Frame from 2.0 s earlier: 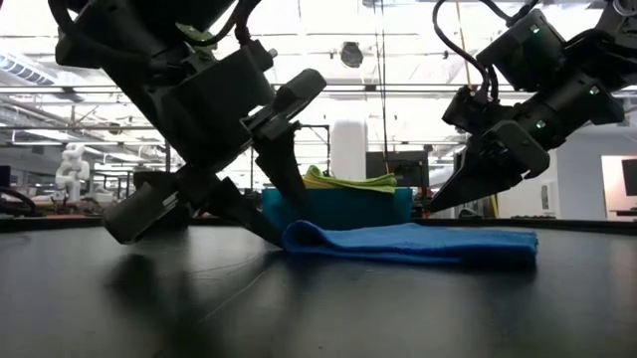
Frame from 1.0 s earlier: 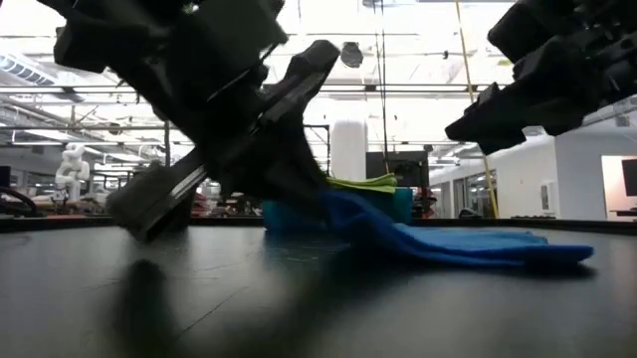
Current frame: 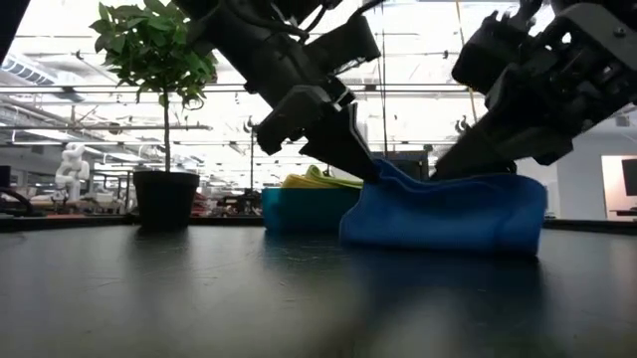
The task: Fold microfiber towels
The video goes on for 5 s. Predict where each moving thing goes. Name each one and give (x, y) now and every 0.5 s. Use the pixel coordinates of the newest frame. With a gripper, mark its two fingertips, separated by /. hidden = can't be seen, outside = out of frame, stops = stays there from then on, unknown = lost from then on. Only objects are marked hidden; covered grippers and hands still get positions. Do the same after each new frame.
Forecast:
blue microfiber towel: (448, 212) (448, 208) (448, 205) (452, 197) (474, 174) (474, 202) (467, 223) (464, 223) (466, 220) (470, 232) (473, 229)
left gripper: (376, 184)/(380, 176) (369, 190)/(373, 183) (362, 196)/(366, 190) (357, 186)/(361, 179) (361, 110)/(366, 102) (368, 146)/(373, 138) (377, 196)/(382, 190) (385, 200)/(390, 193) (392, 193)/(396, 186) (388, 196)/(392, 190) (400, 202)/(404, 196)
right gripper: (434, 182)/(431, 173) (447, 176)/(447, 167) (461, 170)/(463, 160) (484, 159)/(488, 149) (548, 131)/(551, 119) (538, 177)/(539, 166) (515, 212)/(517, 203) (512, 215)/(513, 207) (516, 204)/(516, 196) (521, 219)/(522, 212) (514, 199)/(511, 192)

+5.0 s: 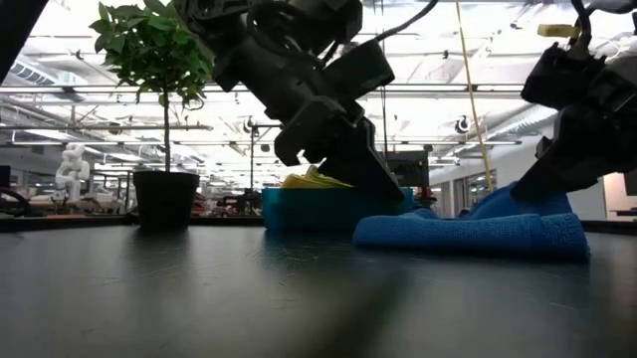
left gripper: (400, 202)/(404, 196) (409, 199)/(413, 193) (406, 220)/(409, 214) (400, 221)/(404, 216) (400, 217)/(406, 210) (415, 199)/(420, 192) (424, 189)/(428, 183) (421, 192)/(426, 185) (415, 201)/(421, 192) (390, 195)/(397, 172) (306, 109)/(324, 88)
right gripper: (514, 199)/(511, 192) (535, 213)/(530, 206) (538, 209)/(532, 203) (493, 178)/(488, 171) (478, 192)/(473, 185) (478, 194)/(473, 186) (474, 194)/(470, 185) (466, 172)/(466, 159) (459, 136)/(466, 116) (459, 126)/(468, 104) (438, 82)/(445, 53)

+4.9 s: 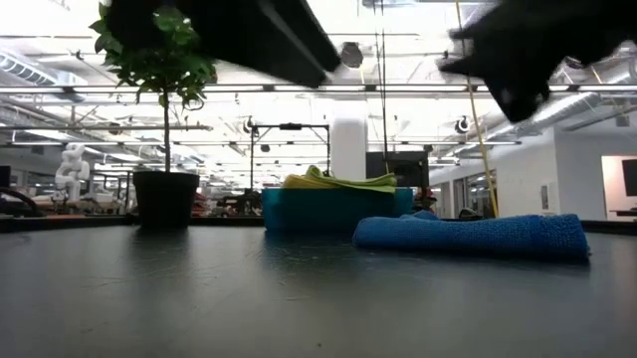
left gripper: (321, 86)/(338, 66) (242, 205)/(266, 177) (241, 195)/(266, 173) (252, 178)/(276, 160) (265, 158)/(286, 143) (274, 145)/(293, 132) (286, 123)/(301, 115) (296, 125)/(307, 118) (299, 129)/(309, 122) (300, 129)/(310, 122) (311, 131)/(317, 123)
right gripper: (440, 69)/(450, 35) (429, 136)/(427, 127) (428, 182)/(423, 173) (423, 168)/(418, 161) (503, 189)/(481, 187) (557, 234)/(520, 236) (543, 241)/(509, 247) (535, 215)/(505, 219) (535, 238)/(502, 223) (535, 262)/(505, 237) (524, 260)/(505, 236)

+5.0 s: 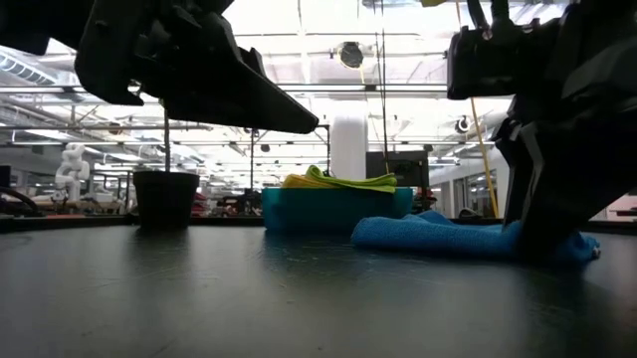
blue microfiber towel: (473, 239) (477, 238) (486, 219) (486, 210) (484, 202) (482, 191) (453, 185) (380, 173) (345, 109) (338, 129) (344, 153)
left gripper: (311, 131)/(317, 123) (331, 163)/(340, 147) (338, 173)/(350, 153) (358, 212)/(370, 186) (374, 229)/(377, 197) (379, 243)/(374, 208) (361, 211)/(359, 192) (318, 145)/(320, 135) (303, 99)/(306, 93) (301, 110)/(304, 104) (300, 133)/(304, 128)
right gripper: (524, 260)/(505, 236) (518, 256)/(511, 236) (499, 207)/(496, 189) (491, 190)/(491, 174) (486, 174)/(486, 158) (478, 147)/(478, 133) (461, 146)/(462, 133) (419, 147)/(420, 136) (378, 73)/(376, 67) (366, 107)/(364, 101) (367, 131)/(365, 126)

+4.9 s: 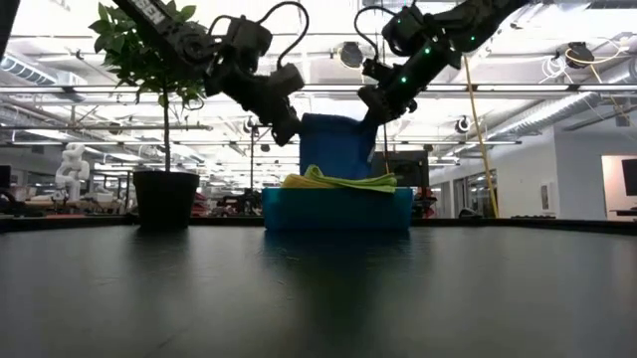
blue microfiber towel: (337, 148) (368, 174) (351, 144) (345, 136) (339, 128) (335, 148) (333, 166) (335, 168) (336, 170) (336, 174) (337, 176)
left gripper: (302, 131)/(305, 125) (294, 142)/(302, 137) (301, 128)/(320, 115) (301, 118)/(313, 108) (301, 107)/(306, 101) (298, 129)/(302, 124) (296, 149)/(301, 144) (300, 152)/(305, 147) (300, 161)/(306, 155) (291, 174)/(301, 169) (282, 128)/(292, 125)
right gripper: (365, 127)/(363, 121) (376, 148)/(374, 142) (369, 109)/(366, 104) (366, 105)/(363, 100) (362, 101)/(359, 96) (359, 122)/(356, 117) (358, 140)/(355, 135) (359, 147)/(356, 142) (360, 155)/(356, 150) (371, 171)/(365, 165) (380, 148)/(374, 143)

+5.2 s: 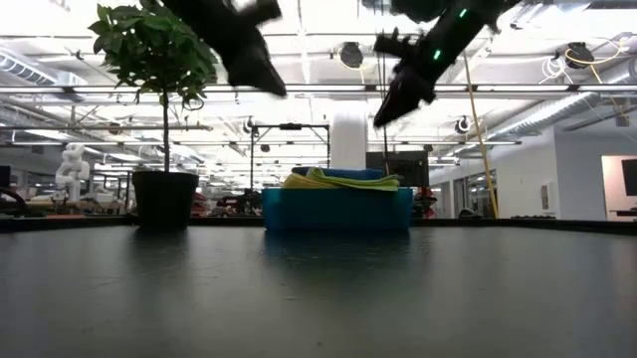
left gripper: (280, 96)/(287, 92) (139, 17)/(149, 12) (135, 37)/(143, 31) (130, 57)/(136, 50) (128, 71)/(133, 64) stops
right gripper: (378, 127)/(374, 122) (451, 15)/(446, 10) (469, 30)/(465, 24) (488, 45)/(484, 37) (497, 56)/(494, 49) stops

